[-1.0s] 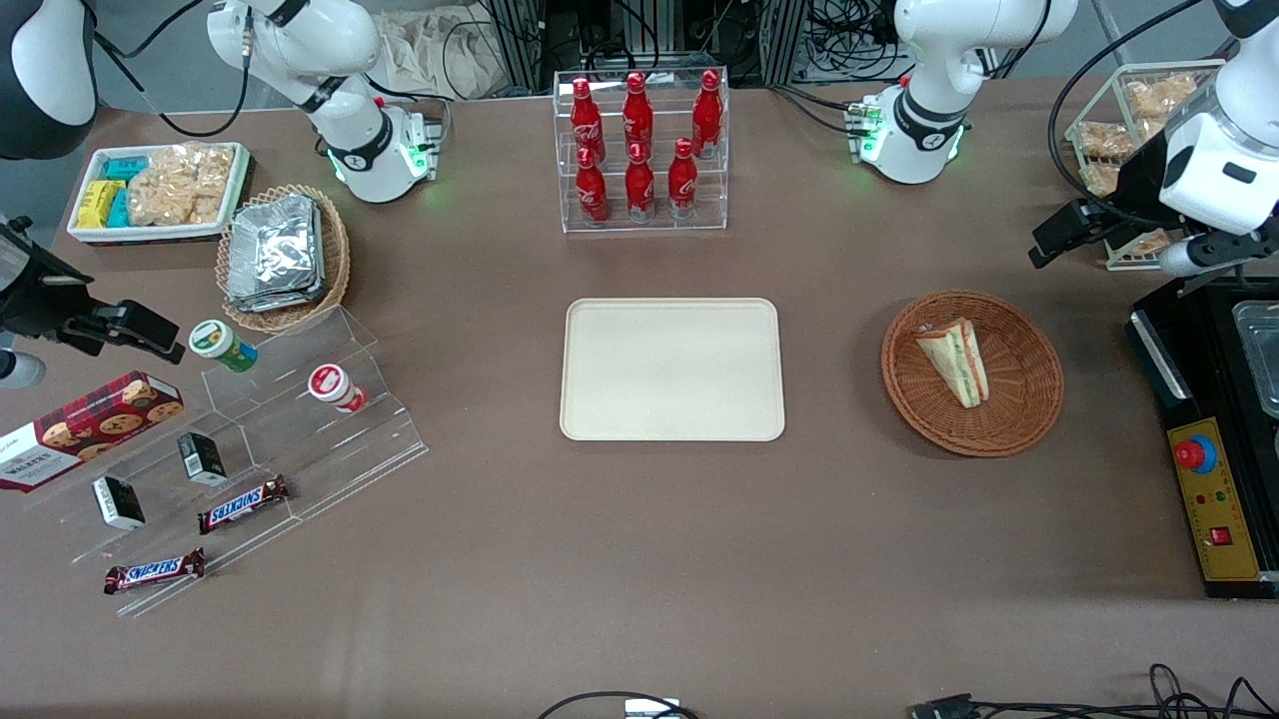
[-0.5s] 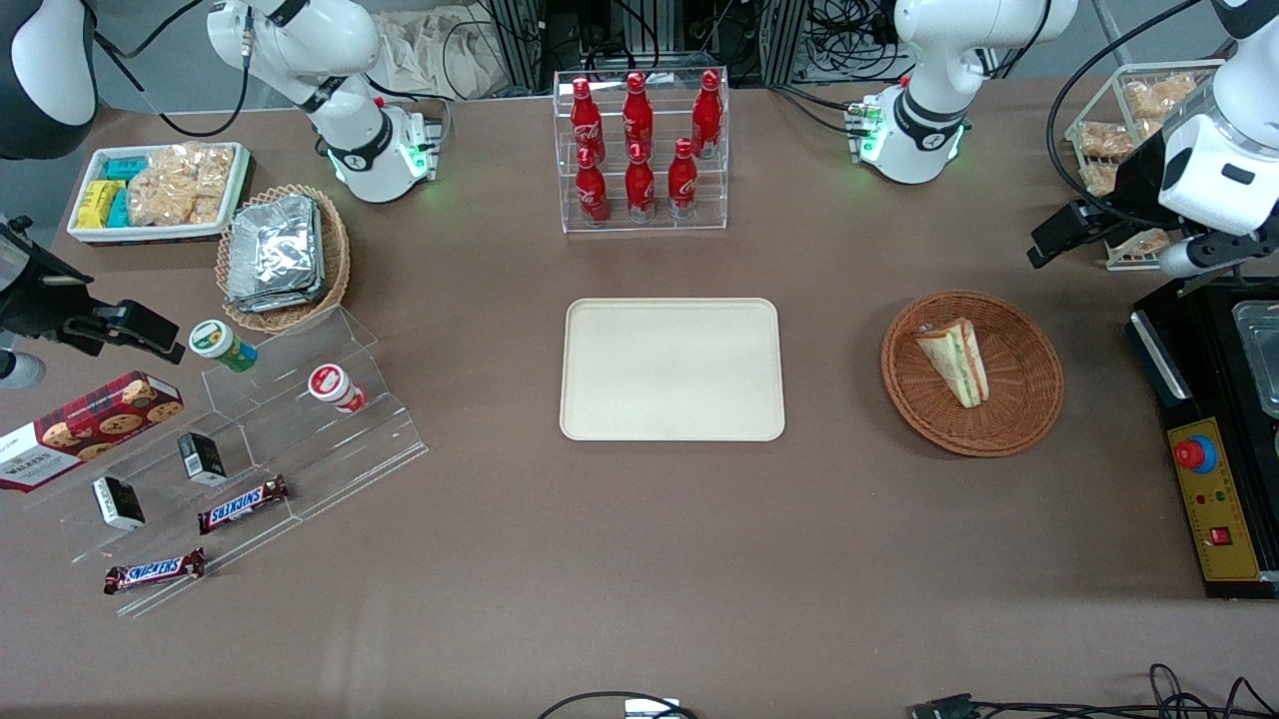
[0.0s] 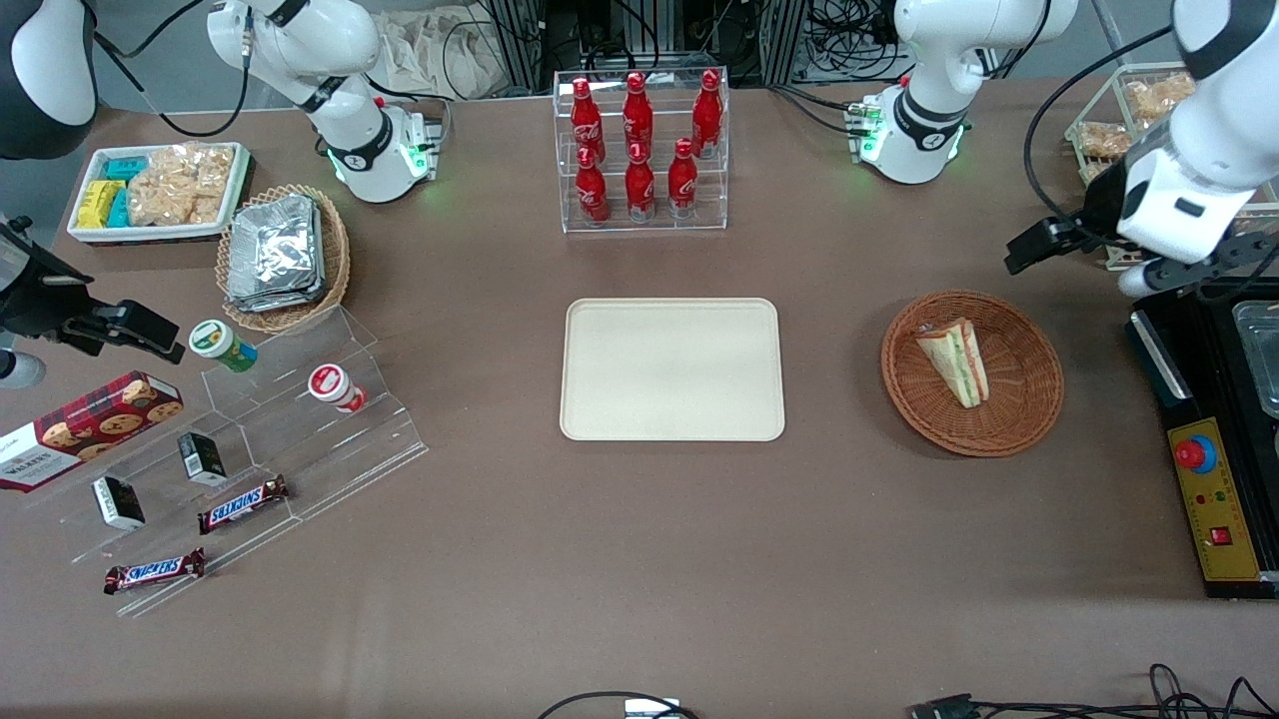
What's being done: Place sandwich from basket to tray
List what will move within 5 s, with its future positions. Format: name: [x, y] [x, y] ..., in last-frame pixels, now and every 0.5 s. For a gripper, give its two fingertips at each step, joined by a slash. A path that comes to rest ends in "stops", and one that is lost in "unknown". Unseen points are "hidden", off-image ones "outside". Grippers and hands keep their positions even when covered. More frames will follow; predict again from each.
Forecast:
wrapped triangular sandwich: [955, 362] [955, 362] [955, 362] [955, 362] [955, 362] [969, 352] [1024, 316] [1031, 291] [903, 323] [831, 355] [758, 387]
gripper: [1013, 267]/[1078, 247] [974, 326]/[1028, 301] [955, 351]/[1005, 326] [937, 363]/[983, 340] [936, 363]/[969, 346] [949, 353]/[964, 345] [1017, 299]/[1029, 294] [1061, 271]/[1077, 268] [853, 279]/[869, 277] [759, 317]/[773, 318] [755, 361]/[767, 361]

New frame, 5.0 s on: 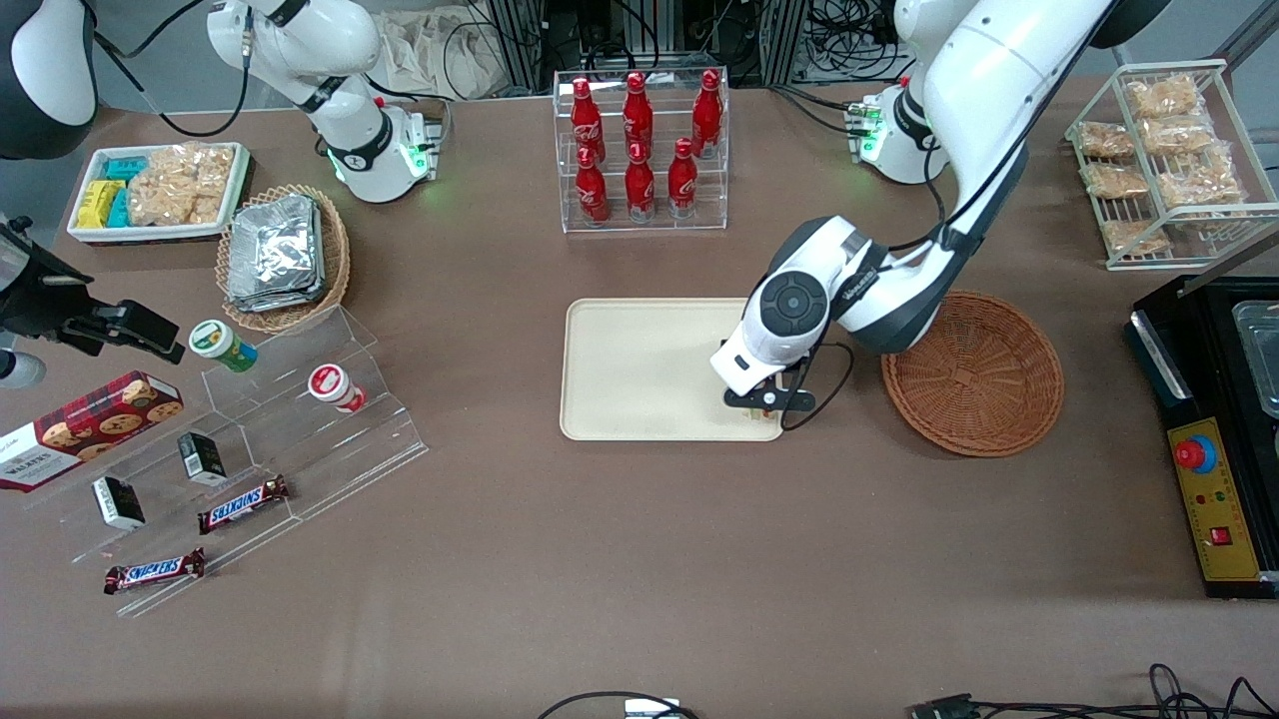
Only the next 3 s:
gripper: [755, 362]/[766, 362] [747, 373]/[756, 373] [732, 373]/[771, 374] [732, 371]/[786, 370] [807, 342]/[873, 334] [1006, 331]/[1077, 313] [1063, 299]/[1137, 282]

